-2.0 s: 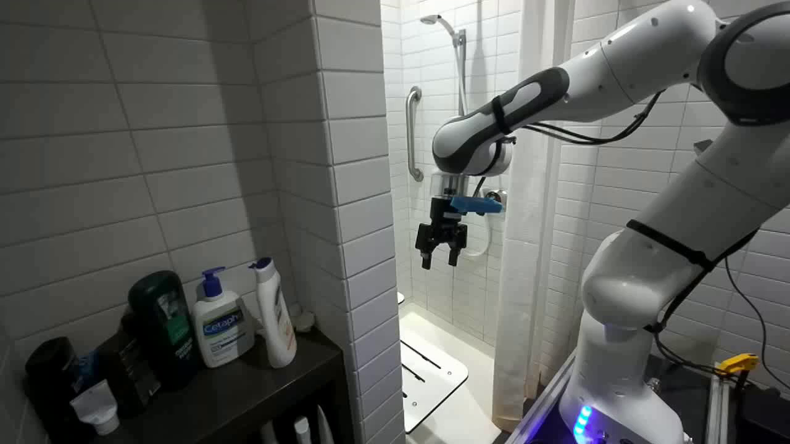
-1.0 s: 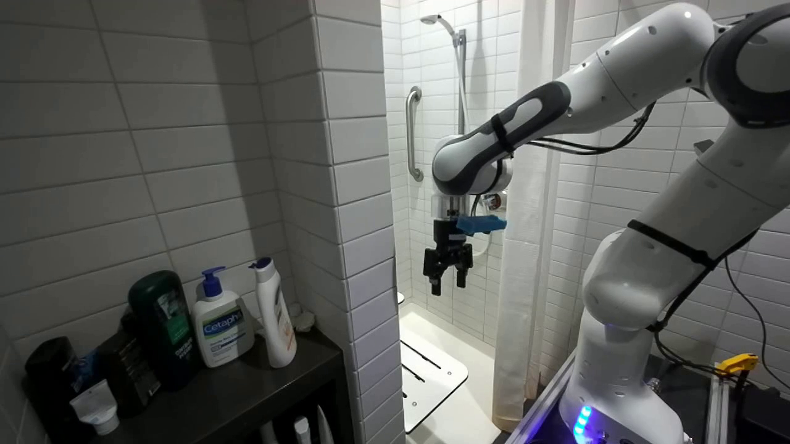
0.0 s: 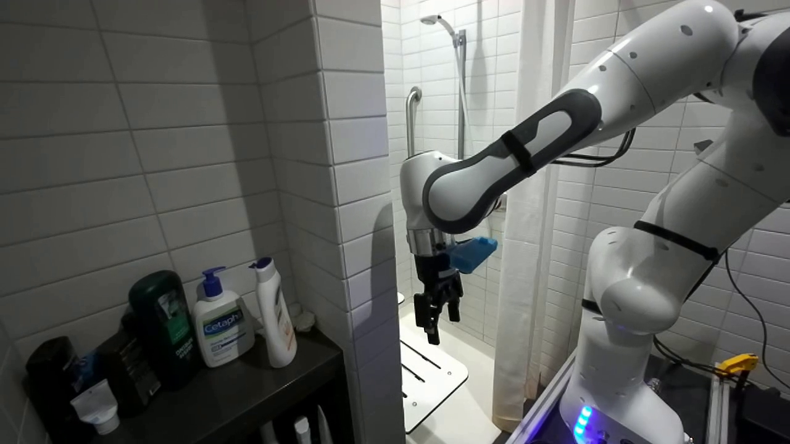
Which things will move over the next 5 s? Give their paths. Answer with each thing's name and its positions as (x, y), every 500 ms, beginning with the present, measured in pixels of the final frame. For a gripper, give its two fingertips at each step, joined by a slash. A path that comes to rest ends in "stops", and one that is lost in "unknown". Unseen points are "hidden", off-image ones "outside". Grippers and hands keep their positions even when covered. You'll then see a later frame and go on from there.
gripper: (454, 322)/(435, 343) (465, 340)/(452, 369) (474, 371)/(476, 413) (473, 374)/(478, 417) (462, 366)/(479, 412) (452, 386)/(484, 430) (446, 388)/(482, 429) (432, 368)/(473, 396) (391, 349)/(438, 358) (359, 374)/(409, 363) (345, 406)/(400, 385)

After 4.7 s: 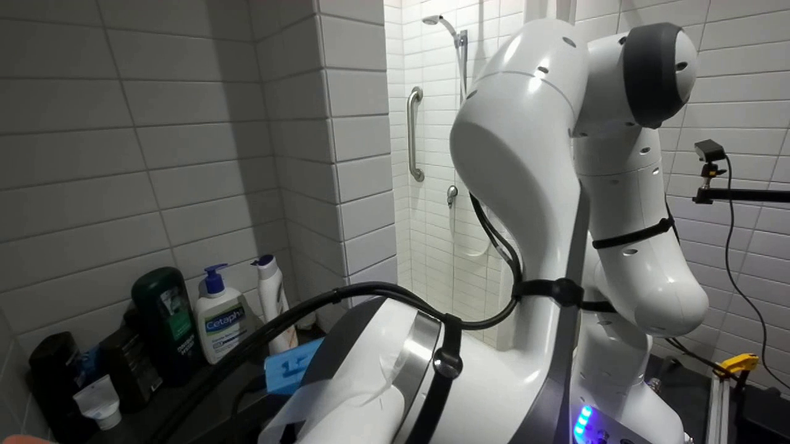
gripper: (346, 402)/(400, 382) (342, 404)/(396, 382) (301, 355)/(350, 327) (292, 328)/(332, 295) (271, 360)/(310, 316) (273, 320)/(318, 291) (290, 350)/(335, 331) (292, 353)/(337, 336) (292, 354)/(337, 336) (285, 361)/(331, 340) (276, 352)/(324, 333)

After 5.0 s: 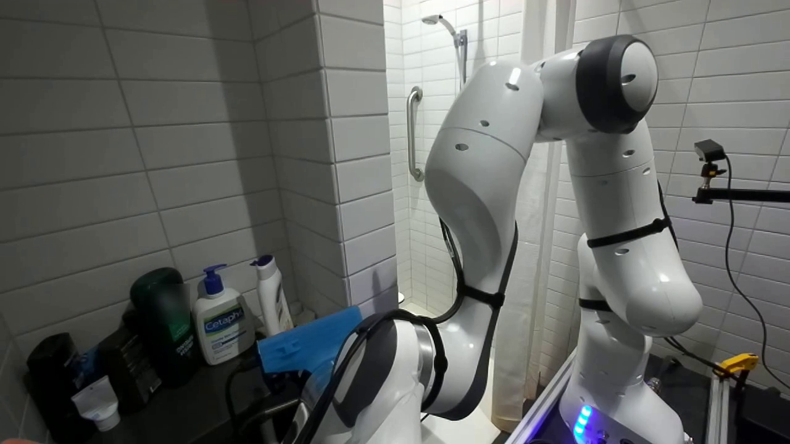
white Nivea lotion bottle: (276, 316) (276, 316) (276, 316) (276, 316) (276, 316) (276, 316) (276, 314) (275, 311) (272, 309) (267, 312) (258, 322)
gripper: (276, 352)/(324, 333) (267, 336)/(315, 320) (262, 332)/(310, 315) (257, 332)/(303, 314) (249, 338)/(294, 319) (246, 322)/(290, 306) (240, 311)/(285, 297) (240, 301)/(283, 288) (249, 301)/(273, 293) (254, 303)/(264, 301) (240, 321)/(250, 317)

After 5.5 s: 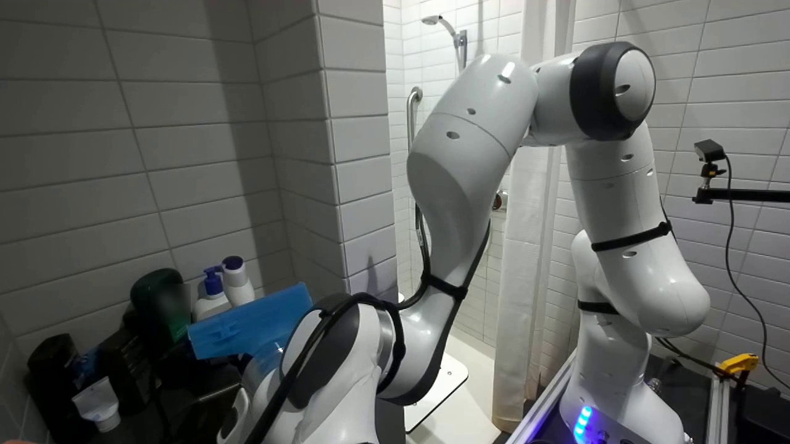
white Nivea lotion bottle: (252, 322) (258, 323) (292, 313) (339, 306) (390, 303) (439, 303) (472, 289) (499, 271) (516, 245) (519, 219) (512, 197)
gripper: (234, 318)/(246, 314) (245, 320)/(258, 315) (274, 312)/(288, 306) (329, 304)/(342, 299) (378, 298)/(390, 295) (431, 301)/(443, 299) (467, 292)/(478, 291) (489, 275)/(500, 276) (500, 252)/(509, 253) (501, 227)/(510, 230) (506, 205)/(515, 209)

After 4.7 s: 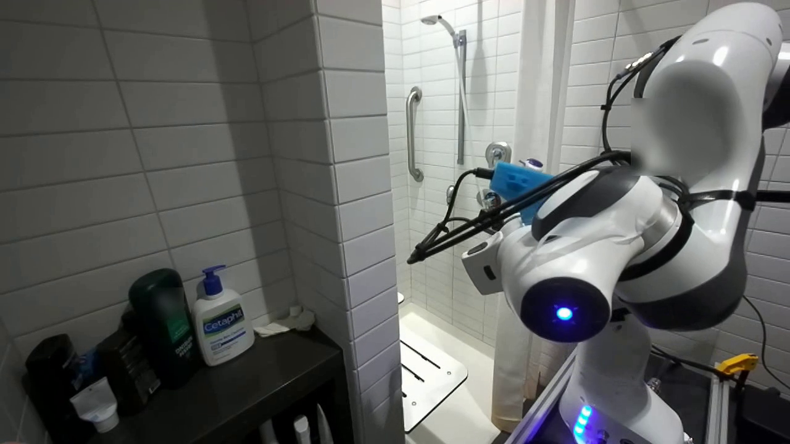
white Nivea lotion bottle: (521, 207) (504, 188) (499, 157) (498, 127) (495, 124) (497, 144) (484, 116) (470, 88) (458, 67) (449, 56) (441, 42)
gripper: (504, 216)/(513, 219) (503, 196)/(512, 199) (496, 150)/(503, 155) (499, 116)/(506, 122) (493, 111)/(498, 118) (516, 150)/(521, 158) (534, 145)/(538, 154) (497, 90)/(499, 101) (483, 63)/(483, 74) (468, 84)/(469, 95) (444, 47)/(444, 56)

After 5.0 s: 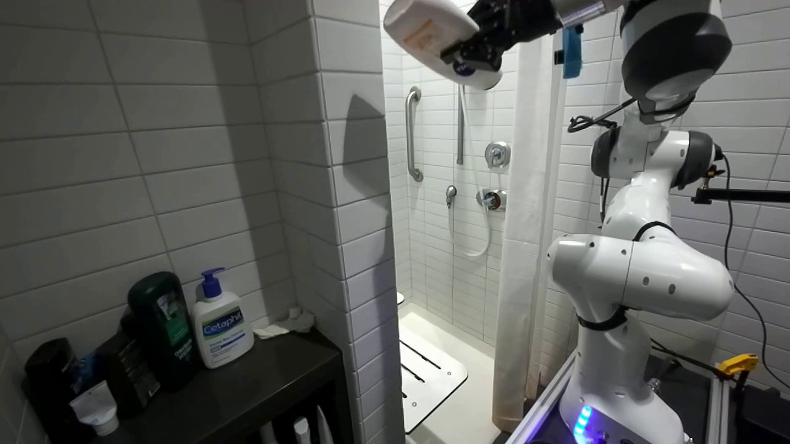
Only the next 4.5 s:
white Nivea lotion bottle: (441, 42) (458, 11) (478, 9) (473, 74) (473, 141) (480, 196) (476, 203) (461, 200) (456, 203) (443, 201)
gripper: (444, 47)/(444, 56) outside outside (467, 79)/(464, 80) (473, 148)/(470, 150) (479, 206)/(477, 208) (477, 209)/(475, 211) (461, 206)/(458, 208) (457, 211)/(453, 211) (443, 209)/(439, 208)

